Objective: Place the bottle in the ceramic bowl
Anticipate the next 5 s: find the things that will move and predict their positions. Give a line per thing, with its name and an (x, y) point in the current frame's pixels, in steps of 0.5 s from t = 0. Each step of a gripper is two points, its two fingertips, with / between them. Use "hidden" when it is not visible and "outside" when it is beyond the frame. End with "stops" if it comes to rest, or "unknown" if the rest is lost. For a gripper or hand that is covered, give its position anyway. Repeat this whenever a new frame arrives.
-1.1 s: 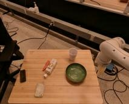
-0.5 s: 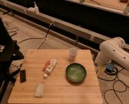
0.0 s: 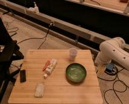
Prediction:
robot's right gripper: (99, 74)/(96, 62) (99, 74)/(96, 62) (96, 74)/(93, 62) (85, 72)/(80, 61) (67, 72)/(60, 62) (68, 72)/(61, 62) (64, 69)/(57, 60) (54, 68)/(47, 60) (50, 68)/(42, 60) (51, 70)/(43, 62) (54, 72)/(47, 65)

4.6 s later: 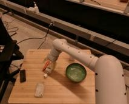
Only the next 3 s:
clear plastic bottle with white cap: (51, 68) (51, 68) (51, 67) (50, 67) (52, 64) (57, 65) (65, 70)
robot's right gripper: (52, 70)/(44, 63) (55, 72)/(48, 65) (53, 71)/(46, 64) (52, 70)/(48, 66) (52, 66)/(52, 65) (56, 66)/(56, 65) (66, 74)/(64, 69)

